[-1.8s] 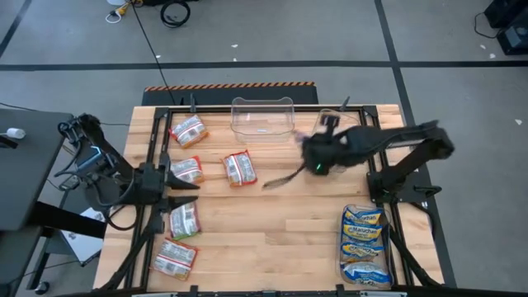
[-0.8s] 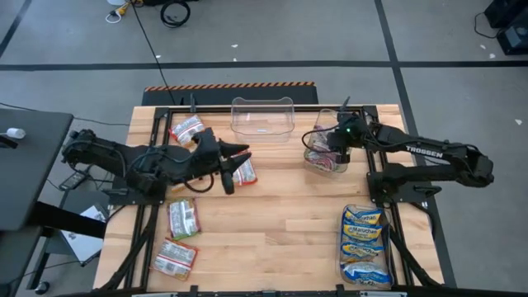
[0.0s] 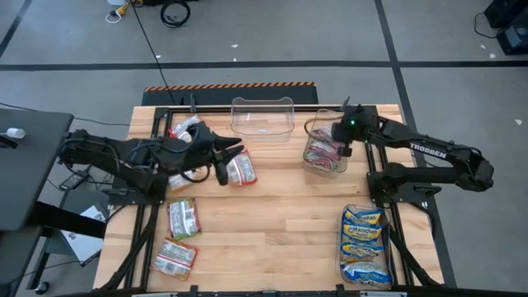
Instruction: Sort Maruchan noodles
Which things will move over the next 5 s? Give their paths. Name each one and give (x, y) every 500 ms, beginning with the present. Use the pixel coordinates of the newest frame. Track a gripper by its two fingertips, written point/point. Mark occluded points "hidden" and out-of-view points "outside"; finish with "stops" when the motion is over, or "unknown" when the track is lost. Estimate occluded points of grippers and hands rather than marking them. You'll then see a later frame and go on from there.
green ramen packet: (184, 219) (184, 219) (184, 219) (184, 219) (226, 219) (238, 218) (241, 217) (243, 214) hidden (334, 118) (333, 121)
robot's left gripper: (241, 140)/(244, 146) (221, 172)/(223, 176) (175, 216)/(178, 220) (162, 226)/(164, 228) (210, 225)/(211, 228) (193, 215)/(192, 218) (191, 215)/(191, 219) (191, 218)/(191, 221) (201, 212)/(201, 215) (209, 200)/(210, 203) (216, 195)/(217, 198)
robot's right gripper: (333, 131)/(334, 127) (319, 138)/(323, 129) (294, 161)/(298, 150) (250, 204)/(254, 193) (230, 218)/(234, 206) (232, 238)/(235, 226) (234, 232)/(235, 222) (238, 221)/(238, 220) (267, 164)/(267, 164) (313, 114)/(313, 114) (329, 118)/(329, 118)

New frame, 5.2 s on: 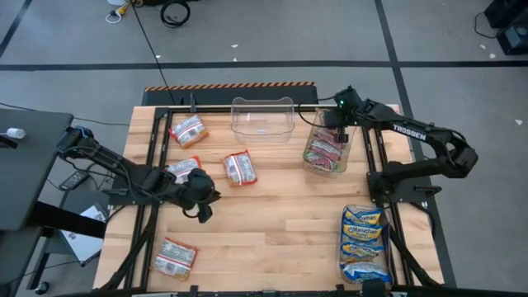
orange ramen packet: (239, 168) (239, 168) (239, 168) (239, 168) (239, 168) (239, 168) (239, 170) (239, 174) (239, 178) (237, 184) (236, 188)
robot's left gripper: (220, 194)/(221, 197) (221, 193)/(222, 196) (225, 182)/(226, 185) (232, 168)/(233, 171) (227, 166)/(228, 170) (218, 164)/(219, 167) (209, 191)/(210, 192) (200, 194)/(200, 194) (185, 209)/(185, 209) (181, 214)/(181, 214) (189, 202)/(189, 202)
robot's right gripper: (328, 119)/(328, 119) (336, 125)/(335, 123) (331, 141)/(333, 134) (329, 145)/(331, 138) (327, 136)/(327, 135) (328, 132)/(330, 127) (296, 161)/(297, 154) (260, 184)/(262, 177) (248, 174)/(253, 169) (239, 201)/(240, 193) (243, 205)/(240, 194)

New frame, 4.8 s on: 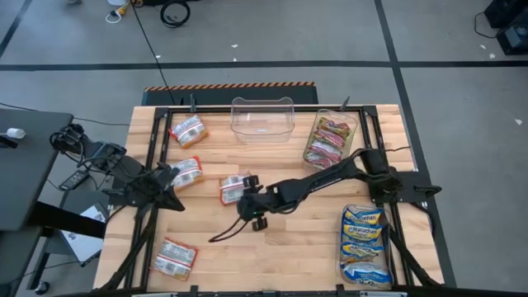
orange ramen packet: (236, 188) (235, 187) (236, 176) (237, 146) (239, 115) stops
orange ramen packet: (185, 173) (185, 173) (185, 173) (185, 173) (185, 173) (185, 173) (185, 173) (185, 173) (185, 174) (186, 174) (200, 189)
robot's left gripper: (184, 210)/(184, 210) (192, 198)/(192, 198) (191, 198)/(191, 198) (185, 187)/(185, 187) (186, 185)/(186, 185) (186, 185)/(186, 185) (186, 186)/(186, 186) (175, 167)/(177, 169) (182, 165)/(186, 166) (173, 167)/(177, 168) (192, 186)/(195, 187)
robot's right gripper: (243, 209)/(241, 199) (238, 202)/(235, 192) (233, 191)/(233, 190) (240, 124)/(240, 124) (241, 105)/(241, 105) (239, 113)/(241, 114) (232, 110)/(236, 110) (221, 134)/(226, 129) (226, 153)/(230, 147) (230, 171)/(233, 163) (235, 179)/(238, 172)

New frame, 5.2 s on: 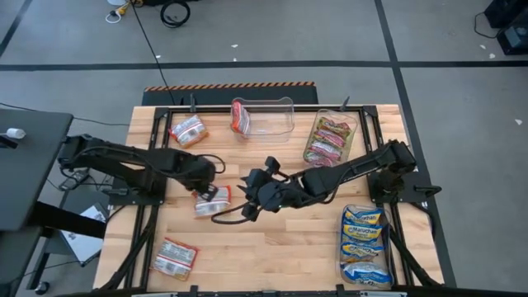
orange ramen packet: (212, 201) (217, 204) (226, 209) (231, 206) (238, 198) (240, 196) (244, 191) (247, 187) (247, 170) (247, 137) (245, 116)
robot's left gripper: (203, 188)/(206, 190) (188, 189)/(191, 191) (206, 235)/(205, 237) (188, 217)/(188, 220) (188, 216)/(187, 219) (190, 213)/(190, 216) (193, 208)/(193, 211) (196, 202)/(196, 205) (201, 199)/(201, 202) (195, 222)/(194, 224) (194, 226)/(192, 228)
robot's right gripper: (238, 186)/(241, 179) (225, 226)/(229, 220) (235, 249)/(239, 245) (241, 220)/(245, 216) (243, 227)/(245, 221) (236, 226)/(238, 213) (253, 211)/(252, 198) (249, 201)/(248, 190) (245, 189)/(245, 184) (233, 163)/(233, 162) (250, 106)/(251, 106)

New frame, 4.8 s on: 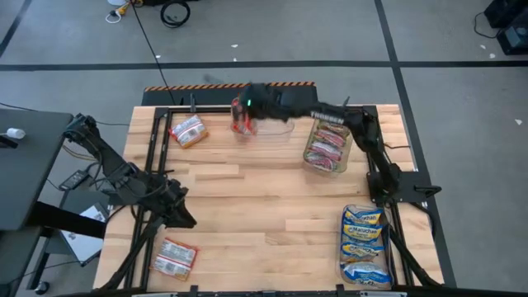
orange ramen packet: (175, 258) (175, 258) (175, 258) (175, 258) (199, 249) (226, 238) (242, 231) (243, 230) (245, 229) (245, 229) (240, 223)
robot's left gripper: (196, 224)/(194, 227) (182, 212)/(179, 216) (186, 193)/(184, 197) (176, 227)/(176, 231) (164, 256)/(164, 260) (198, 262)/(200, 265) (236, 226)/(238, 228) (210, 207)/(211, 211) (200, 193)/(200, 197) (191, 198)/(191, 202) (184, 193)/(184, 197)
robot's right gripper: (249, 110)/(249, 110) (247, 117)/(248, 117) (241, 117)/(246, 117) (235, 108)/(240, 107) (227, 162)/(231, 158) (235, 187)/(238, 181) (268, 218)/(269, 212) (277, 249)/(279, 244) (278, 228)/(281, 225) (268, 245)/(271, 242) (253, 201)/(256, 197)

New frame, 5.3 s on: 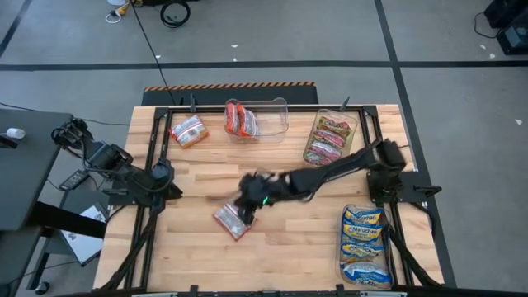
orange ramen packet: (235, 219) (241, 211) (247, 203) (249, 204) (249, 203) (239, 187) (251, 124) (256, 116) (258, 120) stops
robot's left gripper: (182, 193)/(182, 197) (182, 194)/(182, 198) (182, 194)/(181, 198) (185, 189)/(185, 193) (188, 187)/(188, 191) (190, 184)/(190, 188) (192, 146)/(195, 151) (188, 134)/(194, 140) (184, 129)/(191, 134) (178, 133)/(186, 135) (191, 123)/(198, 125)
robot's right gripper: (234, 205)/(236, 201) (233, 220)/(235, 217) (243, 216)/(244, 210) (245, 223)/(243, 213) (249, 221)/(247, 211) (241, 200)/(241, 200) (242, 113)/(242, 112) (253, 110)/(253, 110) (254, 114)/(255, 113) (246, 97)/(251, 93) (261, 102)/(267, 95)

